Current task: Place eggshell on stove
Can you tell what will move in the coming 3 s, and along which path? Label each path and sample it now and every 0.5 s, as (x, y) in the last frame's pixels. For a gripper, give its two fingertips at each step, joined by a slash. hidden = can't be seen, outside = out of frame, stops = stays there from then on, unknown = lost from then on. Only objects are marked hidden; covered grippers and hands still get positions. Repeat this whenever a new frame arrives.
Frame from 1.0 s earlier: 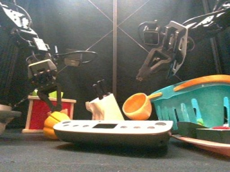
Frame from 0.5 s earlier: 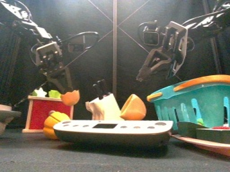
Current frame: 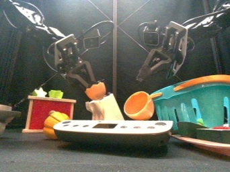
brown eggshell half: (96, 91) (110, 100) (114, 107) (115, 112) (117, 113) stops
hollow orange half: (139, 106) (158, 105) (177, 111) (192, 118) hidden hidden hidden
robot's left gripper: (101, 94)/(102, 90) (113, 101)/(115, 97) (116, 109)/(118, 105) (116, 109)/(119, 104) (116, 105)/(119, 98) (112, 99)/(114, 91) (108, 93)/(110, 84)

